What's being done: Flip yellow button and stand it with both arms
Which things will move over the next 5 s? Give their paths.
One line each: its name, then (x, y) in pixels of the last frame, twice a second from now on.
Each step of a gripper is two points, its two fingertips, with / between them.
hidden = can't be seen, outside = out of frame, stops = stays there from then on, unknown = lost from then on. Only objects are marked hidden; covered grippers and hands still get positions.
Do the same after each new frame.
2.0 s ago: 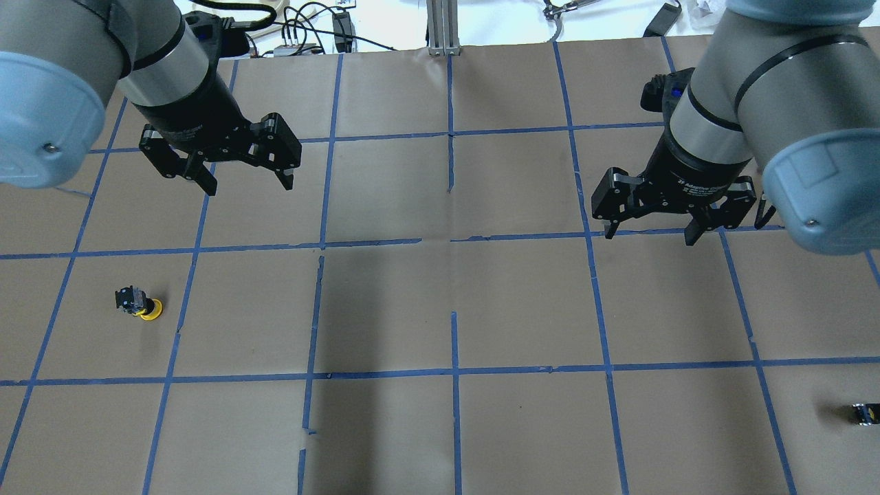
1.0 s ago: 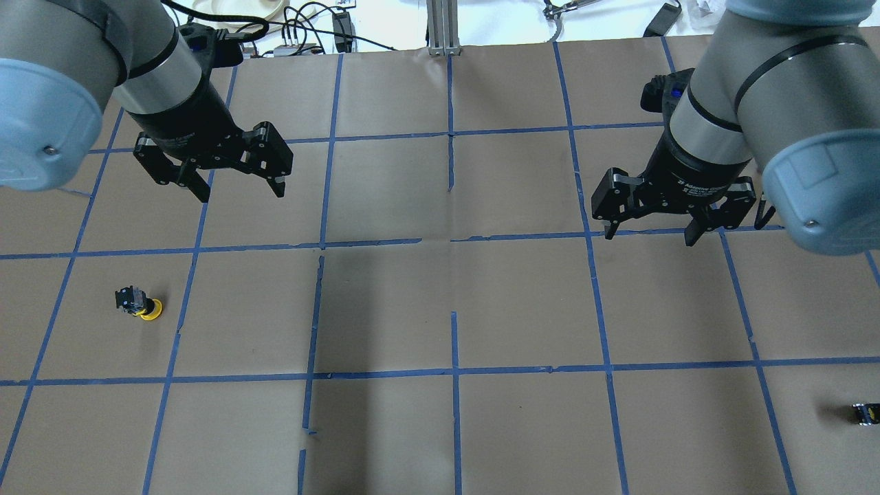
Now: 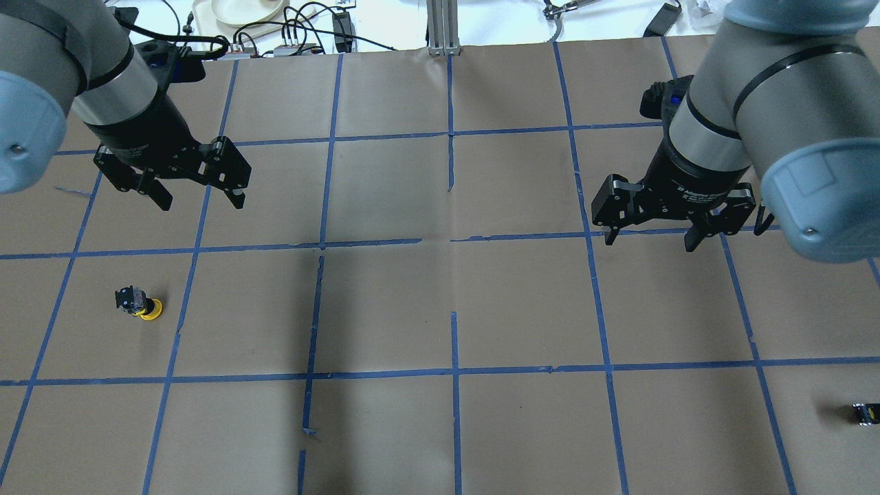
robot's left gripper: (172, 206)/(238, 205) (137, 213)/(198, 223) (98, 238)/(146, 257) (101, 264)/(134, 293) (108, 275)/(125, 312) (112, 288)/(121, 327) (114, 285)/(119, 326) (125, 272)/(127, 316) (124, 272)/(126, 316) (128, 278)/(131, 322) (131, 283)/(134, 319)
robot's right gripper: (612, 240)/(686, 246) (612, 241)/(687, 246) (612, 241)/(687, 247) (612, 243)/(686, 249) (612, 244)/(686, 249) (612, 244)/(686, 250) (612, 245)/(686, 250) (615, 240)/(689, 245) (620, 228)/(698, 234) stops

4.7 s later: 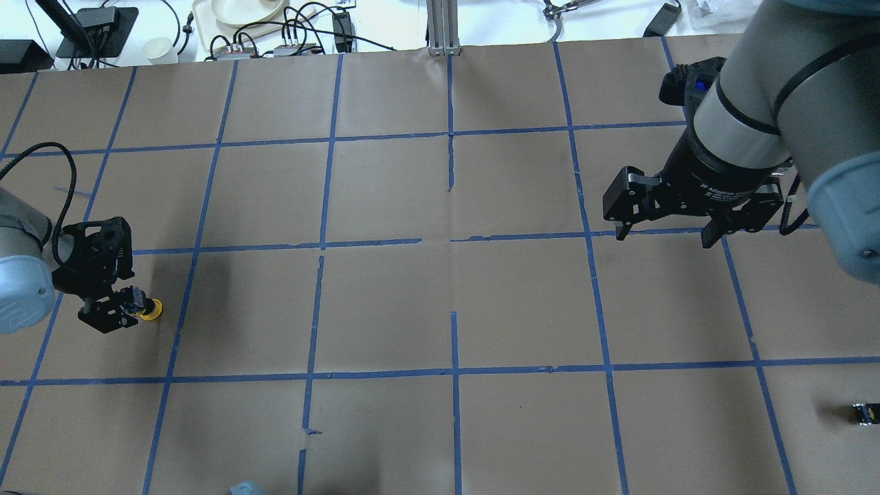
yellow push button: (139, 304) (139, 301) (140, 298) (179, 286) (230, 268) (325, 226) (403, 181) (453, 142) (463, 133) stops
robot's left gripper: (130, 280)/(133, 322) (132, 291)/(134, 313) (132, 284)/(135, 303) (163, 272)/(172, 288) (225, 252)/(237, 262) (308, 220)/(322, 216) (394, 181)/(404, 163) (439, 151)/(444, 123) (447, 143)/(451, 114) stops
robot's right gripper: (624, 234)/(703, 241) (624, 230)/(704, 237) (624, 234)/(703, 241) (624, 237)/(703, 244) (607, 228)/(684, 242) (565, 184)/(626, 233) (546, 131)/(582, 204) (520, 113)/(544, 194) (502, 89)/(520, 178) (494, 89)/(510, 178) (483, 104)/(499, 191)

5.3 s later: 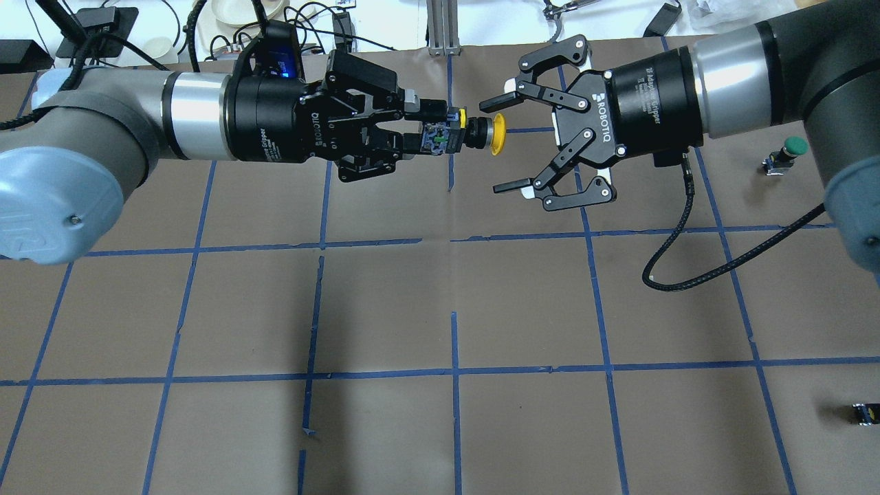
yellow push button: (461, 133) (460, 135) (452, 133) (517, 152) (581, 170) (652, 195) (734, 231) (799, 246) (830, 252) (847, 253) (841, 254)
robot's left gripper: (445, 142)/(449, 113) (445, 141)/(449, 111) (437, 156)/(445, 98) (432, 160)/(441, 92) (422, 176)/(440, 116) (365, 212)/(405, 185) (305, 213)/(355, 201) (294, 208)/(346, 197) stops
robot's right gripper: (481, 111)/(496, 193) (477, 124)/(487, 182) (473, 131)/(479, 169) (485, 130)/(492, 167) (587, 145)/(599, 175) (678, 192)/(701, 208) (751, 216)/(775, 216) (804, 223)/(821, 213) (832, 235)/(842, 217) (850, 244)/(854, 222) (845, 247)/(845, 225)

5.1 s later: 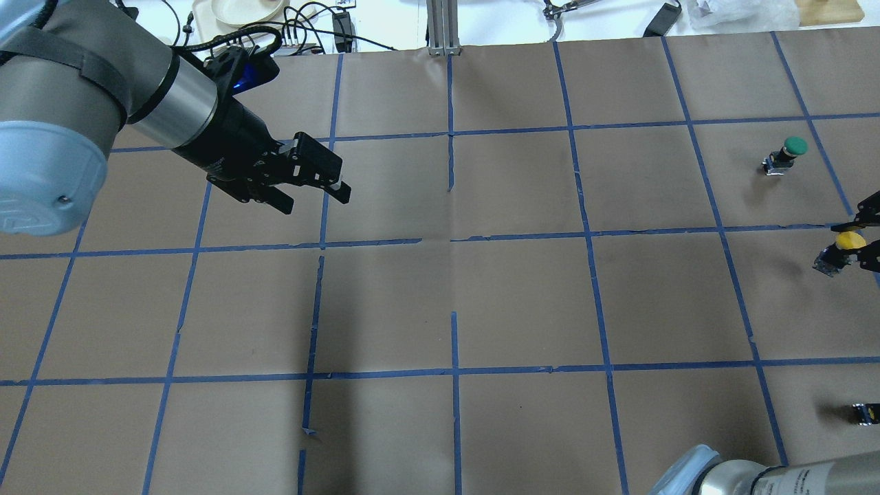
yellow push button: (839, 254) (832, 253) (826, 256) (822, 265) (818, 274) stops
robot's left gripper: (294, 208)/(346, 197) (277, 210)/(332, 203) (229, 213)/(291, 211) (189, 197)/(259, 192) (192, 190)/(262, 184) (188, 182)/(259, 178) (192, 182)/(262, 178) (191, 180)/(261, 175) (201, 180)/(270, 173) stops
robot's right gripper: (843, 249)/(842, 226) (838, 249)/(836, 226) (830, 255)/(828, 233) (829, 260)/(826, 237) (833, 274)/(827, 236) (847, 289)/(845, 237) (874, 268)/outside (866, 239)/outside (814, 197)/outside (722, 180)/(798, 202) (684, 174)/(768, 193)

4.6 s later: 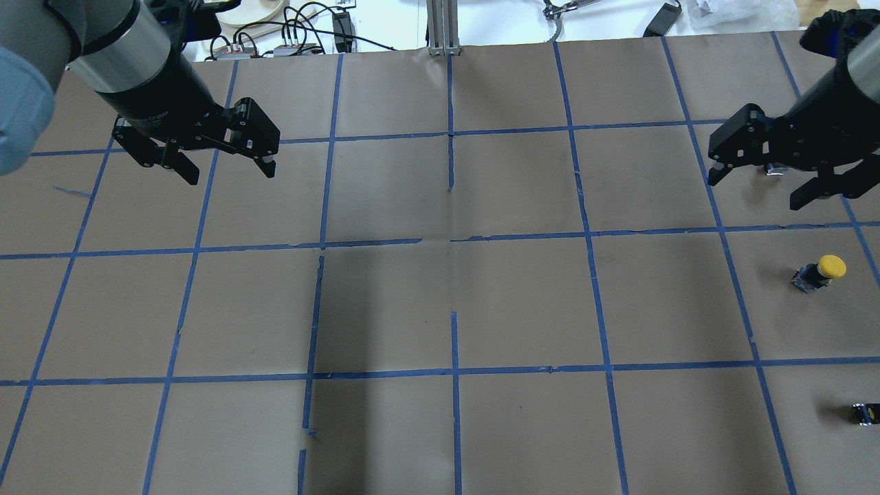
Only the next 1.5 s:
robot's right gripper: (712, 178)/(790, 200) (678, 176)/(762, 194) (645, 198)/(730, 208) (631, 215)/(713, 226)

